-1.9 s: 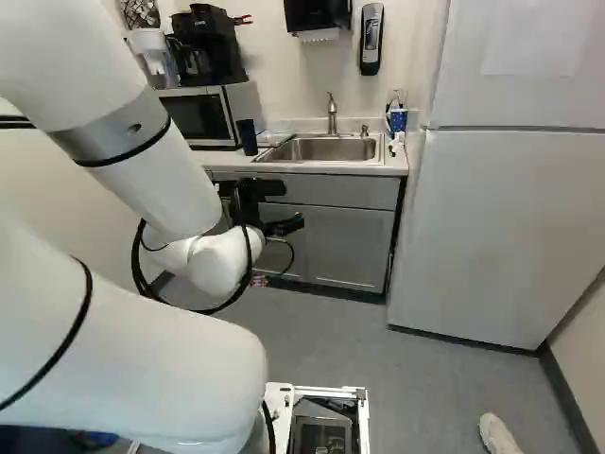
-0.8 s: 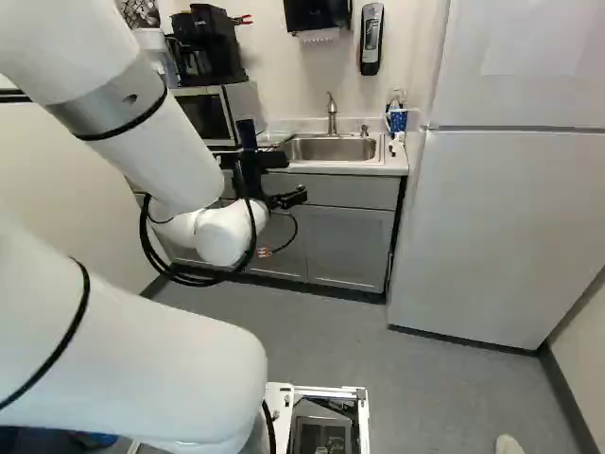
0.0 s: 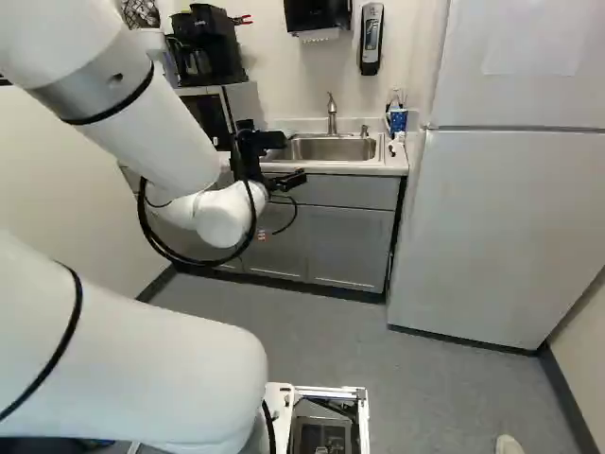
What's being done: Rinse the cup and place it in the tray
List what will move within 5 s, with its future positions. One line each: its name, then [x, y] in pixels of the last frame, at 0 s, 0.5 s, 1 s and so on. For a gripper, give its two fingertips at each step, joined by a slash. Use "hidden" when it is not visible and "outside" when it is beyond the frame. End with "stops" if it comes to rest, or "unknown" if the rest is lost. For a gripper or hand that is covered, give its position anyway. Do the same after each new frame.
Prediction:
black robot gripper: [253, 174]/[303, 175] [253, 165]/[304, 166] [253, 154]/[304, 155] [253, 144]/[304, 144] [253, 133]/[304, 133] [252, 122]/[304, 122] [252, 112]/[304, 111] [251, 101]/[303, 100] [251, 97]/[303, 96] stops

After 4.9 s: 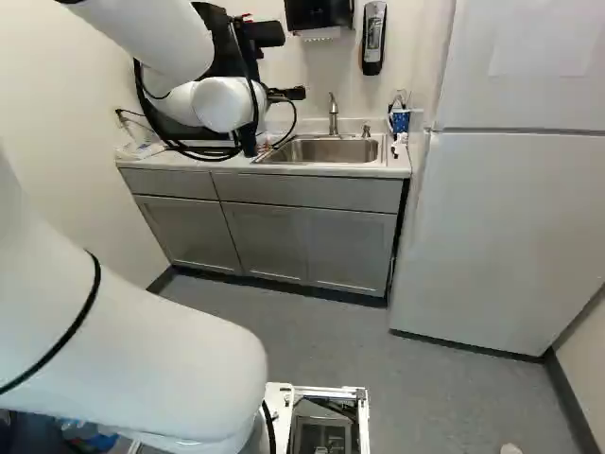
metal faucet handle: [333, 100] [325, 101] [317, 103] [310, 106] [302, 107] [314, 108] [322, 110] stops
black robot gripper: [251, 94]/[303, 92] [251, 94]/[303, 93] [251, 94]/[303, 93] [251, 94]/[303, 93] [251, 94]/[303, 93] [251, 94]/[303, 93] [251, 94]/[303, 93] [251, 94]/[303, 93] [253, 95]/[305, 94] [260, 98]/[309, 97] [269, 102]/[315, 102]

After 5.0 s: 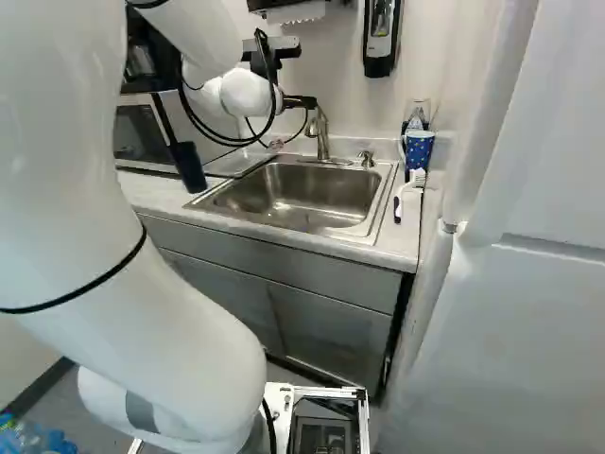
black robot gripper: [269, 102]/[315, 102] [273, 103]/[317, 103] [276, 103]/[319, 104] [276, 99]/[319, 99] [276, 98]/[319, 98] [274, 99]/[318, 99] [272, 100]/[318, 100] [276, 107]/[325, 108] [280, 118]/[331, 120] [279, 144]/[329, 146] [278, 170]/[328, 172]

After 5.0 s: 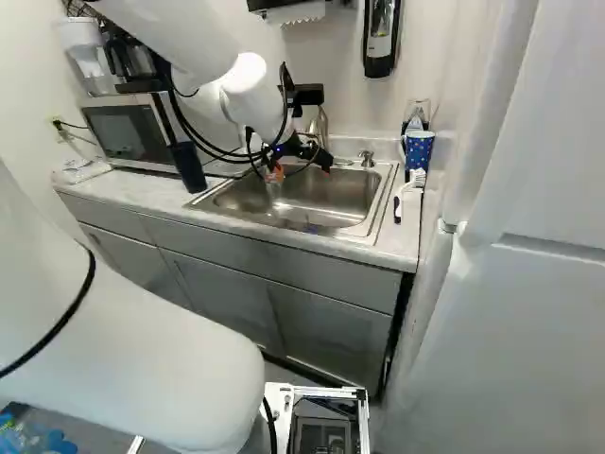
black robot gripper: [278, 170]/[328, 172] [278, 171]/[329, 173] [280, 166]/[330, 168] [284, 152]/[333, 155] [288, 143]/[336, 146] [291, 137]/[337, 140] [293, 128]/[337, 129] [291, 119]/[334, 118] [283, 116]/[325, 113] [278, 113]/[319, 110] [276, 110]/[317, 106]

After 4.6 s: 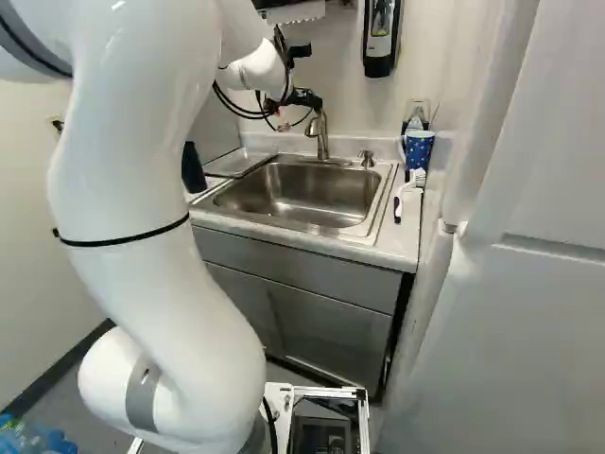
black robot gripper: [277, 113]/[318, 109] [276, 109]/[317, 105] [276, 107]/[317, 103] [277, 110]/[318, 106] [281, 118]/[322, 116] [285, 131]/[327, 131] [286, 145]/[332, 149] [284, 157]/[331, 160] [282, 169]/[331, 171] [271, 171]/[320, 172] [259, 171]/[307, 170]

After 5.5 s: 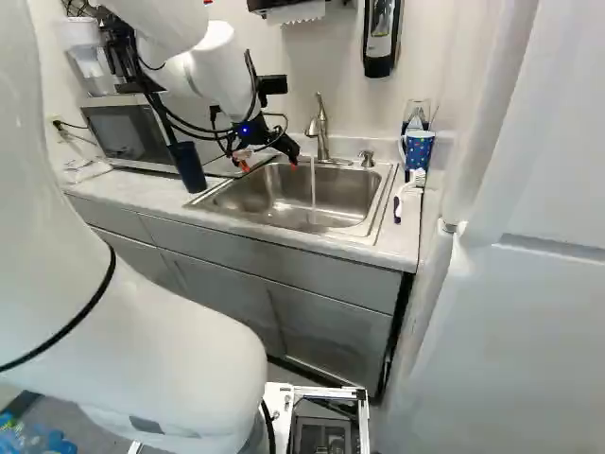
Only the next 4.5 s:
black robot gripper: [246, 170]/[294, 168] [230, 170]/[278, 166] [214, 171]/[262, 165] [199, 173]/[247, 166] [185, 175]/[233, 167] [181, 176]/[226, 169] [178, 177]/[222, 170] [176, 178]/[217, 171] stops

